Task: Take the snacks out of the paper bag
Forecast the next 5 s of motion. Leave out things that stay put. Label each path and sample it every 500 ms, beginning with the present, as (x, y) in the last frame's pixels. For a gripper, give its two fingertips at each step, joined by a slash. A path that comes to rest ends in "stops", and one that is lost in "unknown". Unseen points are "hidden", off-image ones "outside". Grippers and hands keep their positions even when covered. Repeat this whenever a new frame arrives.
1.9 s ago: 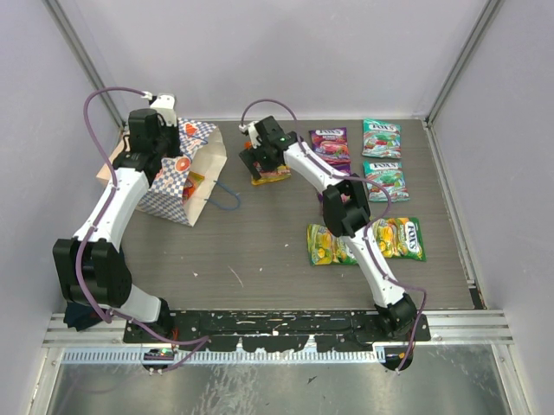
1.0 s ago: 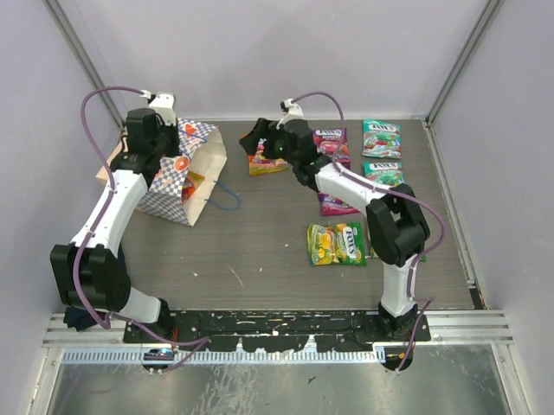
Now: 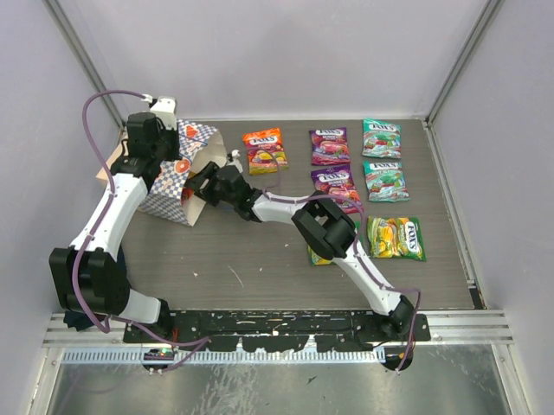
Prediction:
checkered paper bag: (168, 171) (167, 171) (162, 169) (162, 173) (158, 173) stops
orange Fox's candy packet: (185, 190) (185, 190) (185, 193) (212, 221) (237, 241) (240, 236) (234, 236) (231, 242) (235, 245) stops
robot's left gripper: (177, 144)/(178, 144) (177, 143)/(178, 143) (177, 143)/(178, 143) (171, 143)/(172, 143) stops
robot's right gripper: (183, 185)/(195, 194) (183, 189)/(193, 197) (187, 194)/(187, 195) (221, 211)/(221, 211) (250, 240)/(250, 240) (254, 235)/(254, 235) (236, 230)/(249, 239) (223, 250)/(251, 244) (235, 256)/(251, 231) (243, 256)/(253, 229) (234, 255)/(241, 227)

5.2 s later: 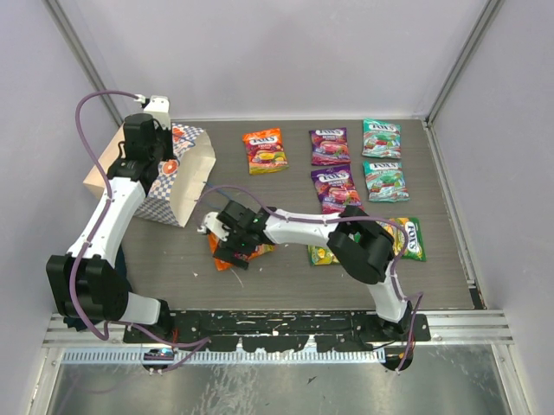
orange Fox's candy packet: (240, 246) (257, 240) (269, 238) stops
robot's right gripper: (238, 263)/(247, 237) (244, 248)/(268, 233) (253, 229)/(281, 234) (246, 220)/(276, 217) (239, 234)/(255, 208) (241, 236)/(249, 207) (255, 221)/(269, 197) (268, 223)/(282, 209) (265, 221)/(275, 213) (259, 224)/(268, 218) (260, 223)/(269, 217)

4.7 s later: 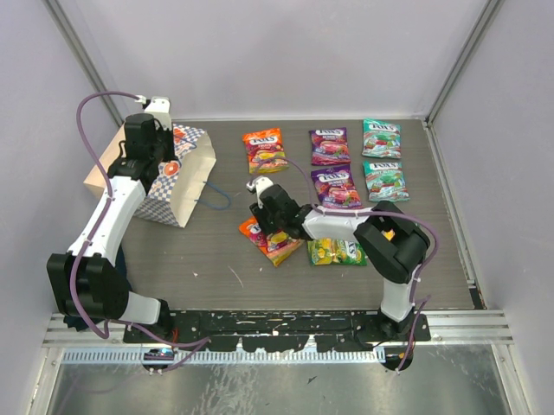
orange Fox's candy packet: (272, 239) (274, 239) (274, 239) (274, 239) (274, 239) (274, 239) (274, 239) (274, 239) (269, 236) (267, 222) (280, 206)
robot's right gripper: (260, 226)/(268, 220) (258, 211)/(268, 204) (260, 221)/(270, 214) (259, 220)/(270, 214) (259, 221)/(270, 214) (260, 221)/(271, 215) (260, 218)/(273, 211) (259, 218)/(279, 207) (260, 234)/(277, 223) (262, 215)/(283, 212) (276, 198)/(296, 201)

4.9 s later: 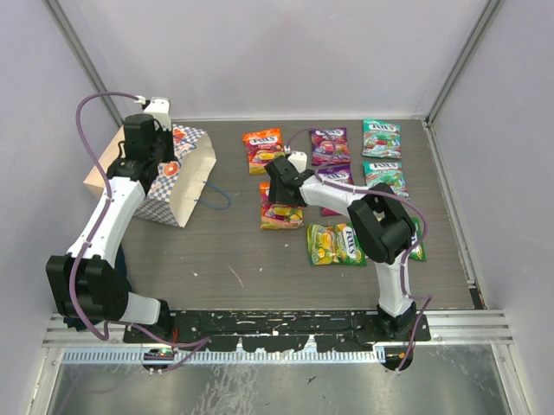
checkered paper bag: (156, 173) (156, 173) (156, 173) (157, 167) (170, 165) (172, 163) (180, 139) (189, 132) (192, 133) stops
robot's left gripper: (169, 145)/(170, 145) (169, 145)/(170, 145) (169, 145)/(171, 145) (163, 125)/(164, 125) (155, 110)/(156, 110) (154, 110)/(155, 110) (140, 117)/(163, 117) (135, 128)/(172, 127) (144, 137)/(179, 136) (150, 144)/(182, 143) (154, 145)/(179, 145)
robot's right gripper: (276, 199)/(296, 201) (270, 198)/(290, 201) (264, 199)/(288, 200) (230, 175)/(259, 172) (211, 192)/(235, 189) (217, 189)/(222, 189) (207, 140)/(207, 140) (227, 145)/(228, 145) (228, 150)/(228, 150) stops

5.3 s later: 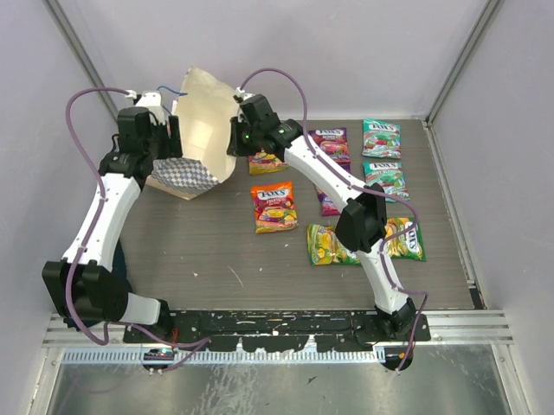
checkered paper bag: (191, 137) (191, 143) (193, 146) (193, 147) (185, 147) (176, 145) (165, 136) (159, 135) (151, 126) (143, 119) (138, 119)
robot's left gripper: (152, 143)/(178, 143) (155, 138)/(171, 138) (165, 137)/(166, 136) (164, 138)/(165, 138) (153, 138)/(154, 138) (133, 139)/(134, 139) (123, 131)/(124, 131) (115, 129)/(115, 129) (110, 112)/(111, 112) (105, 110)/(106, 110) (97, 106)/(97, 106)
robot's right gripper: (227, 154)/(230, 153) (228, 155)/(231, 155) (220, 154)/(239, 152) (212, 122)/(241, 121) (236, 126)/(264, 123) (306, 140)/(336, 142) (298, 199)/(327, 200) (299, 210)/(327, 208) (295, 226)/(321, 221) (299, 236)/(324, 228) (298, 238)/(323, 230)

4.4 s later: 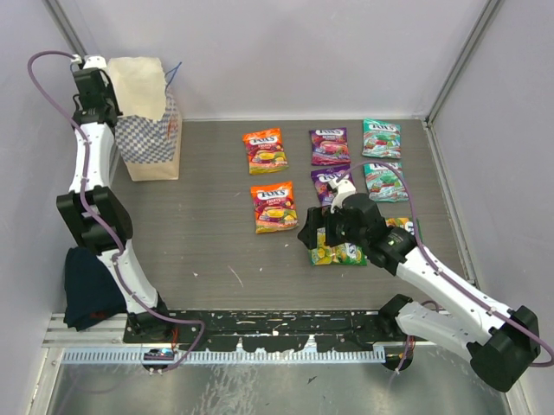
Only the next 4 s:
checkered paper bag: (145, 119) (139, 119) (134, 119) (130, 119) stops
robot's left gripper: (105, 108)/(106, 108) (97, 106)/(98, 106) (88, 108)/(89, 108) (70, 112)/(102, 106) (74, 100)/(110, 90) (80, 106)/(116, 92) (86, 124)/(123, 118) (151, 162)/(178, 160) (200, 177)/(227, 179)
robot's right gripper: (299, 235)/(325, 228) (298, 237)/(323, 230) (297, 240)/(322, 232) (296, 243)/(320, 235) (294, 244)/(319, 236) (289, 248)/(311, 241) (285, 240)/(308, 235) (295, 217)/(321, 215) (301, 205)/(328, 204)

